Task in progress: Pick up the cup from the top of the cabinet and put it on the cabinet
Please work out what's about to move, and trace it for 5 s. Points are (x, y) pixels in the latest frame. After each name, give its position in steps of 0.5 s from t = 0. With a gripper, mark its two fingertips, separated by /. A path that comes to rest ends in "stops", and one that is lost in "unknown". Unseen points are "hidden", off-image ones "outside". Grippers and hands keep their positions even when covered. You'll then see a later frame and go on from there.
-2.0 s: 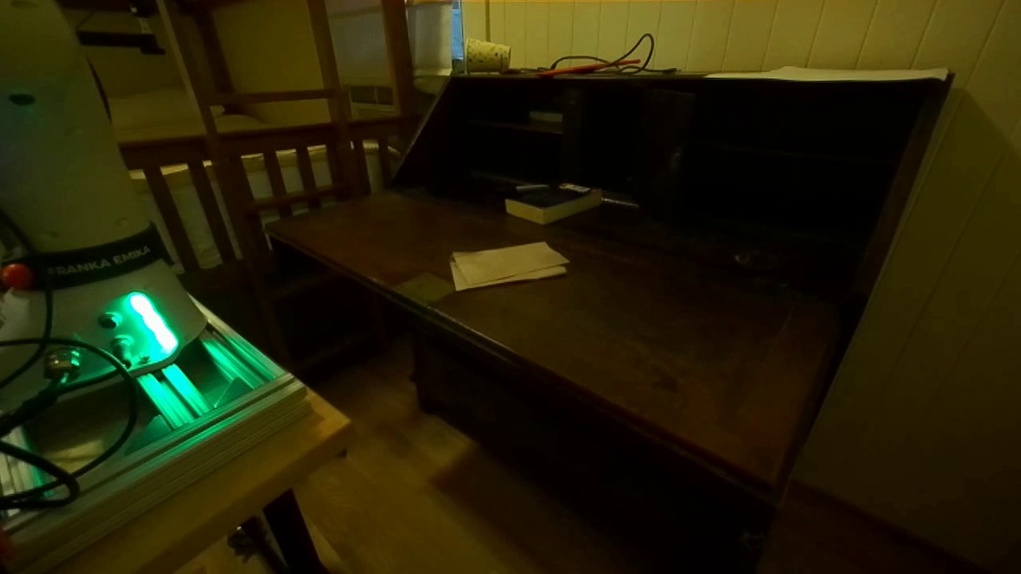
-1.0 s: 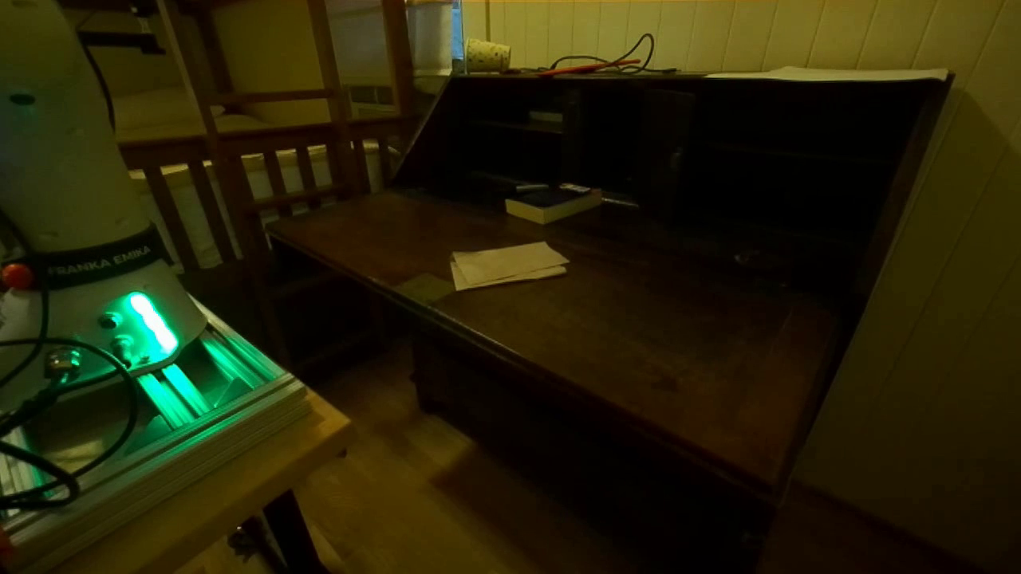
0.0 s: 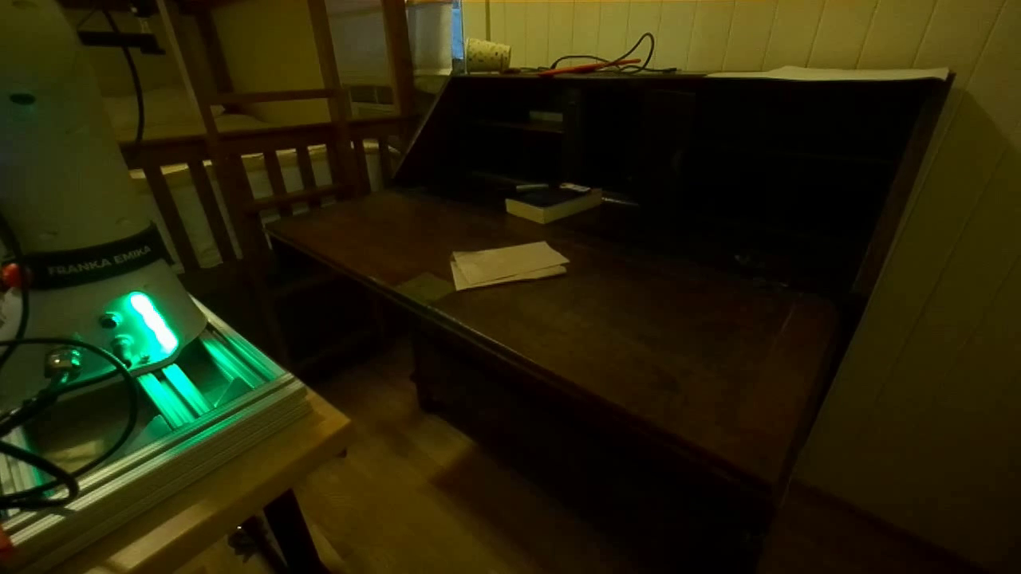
black robot gripper: outside outside outside (424, 6)/(463, 10) (427, 24)/(456, 18) (444, 31)/(477, 15) (452, 41)/(487, 24) (459, 49)/(491, 34) (474, 37)/(485, 32) (482, 15)/(493, 12) (475, 6)/(492, 2)

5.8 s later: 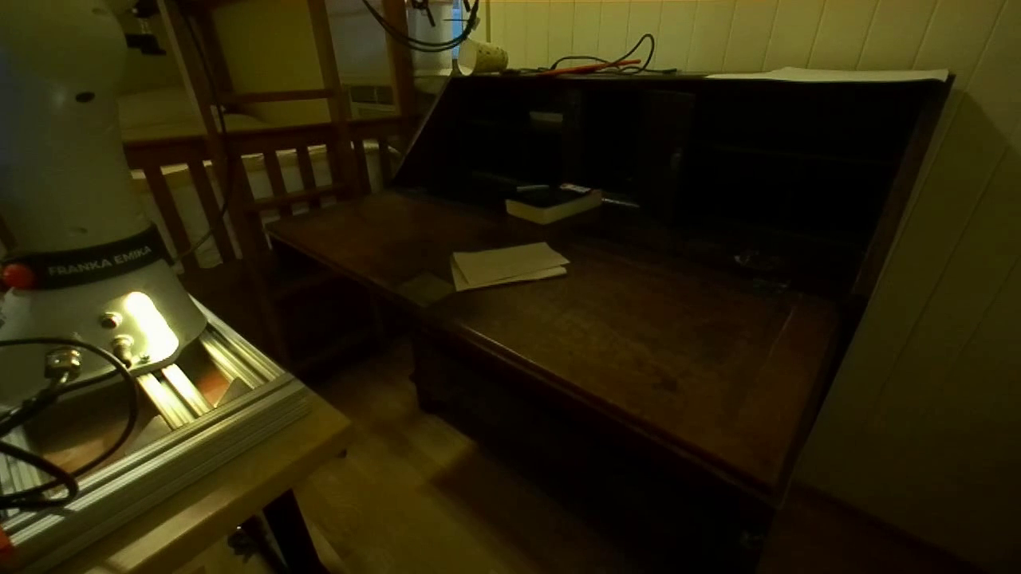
black robot gripper: (436, 25)/(479, 16) (449, 37)/(491, 23) (461, 53)/(498, 37) (473, 44)/(484, 38) (470, 27)/(480, 23) outside outside outside outside outside outside

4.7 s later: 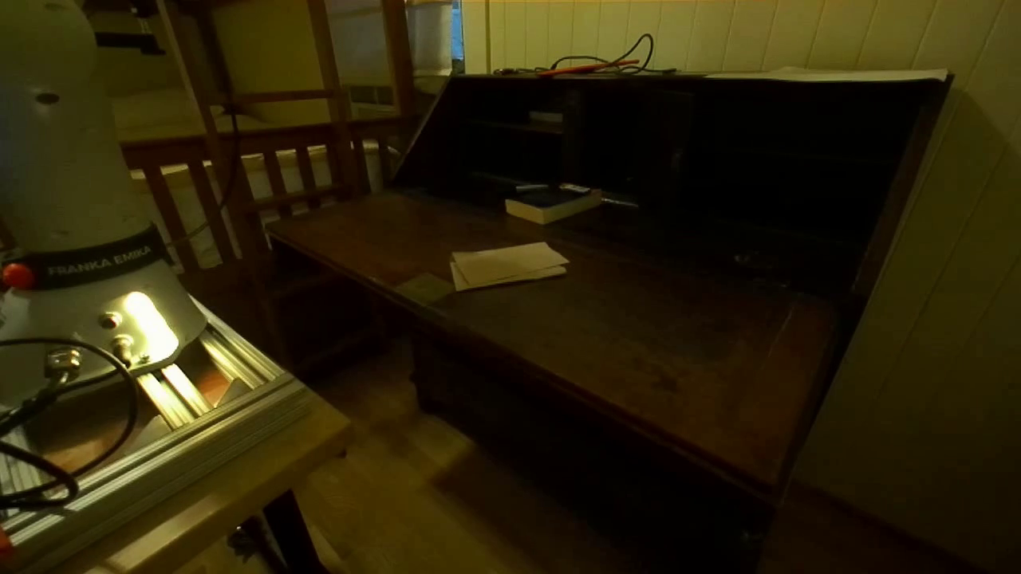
patterned paper cup: hidden hidden hidden hidden hidden (614, 35) (635, 45) (680, 91) (694, 162) (713, 186) (717, 168)
black robot gripper: outside outside outside outside outside (606, 32)/(614, 27) (624, 42)/(632, 37) (660, 88)/(670, 85) (670, 158)/(681, 157) (685, 179)/(696, 179) (689, 163)/(700, 163)

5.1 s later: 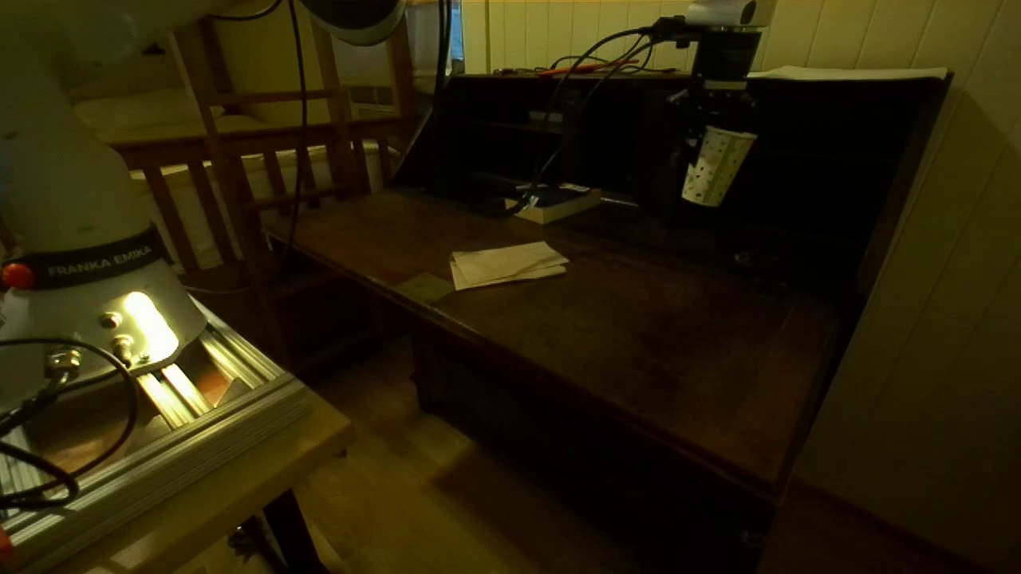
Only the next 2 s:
patterned paper cup: (718, 166) (731, 178) (742, 198) (739, 217) (739, 217)
black robot gripper: (689, 161)/(700, 161) (702, 173)/(713, 173) (708, 188)/(728, 189) (696, 186)/(748, 189) (692, 161)/(767, 156)

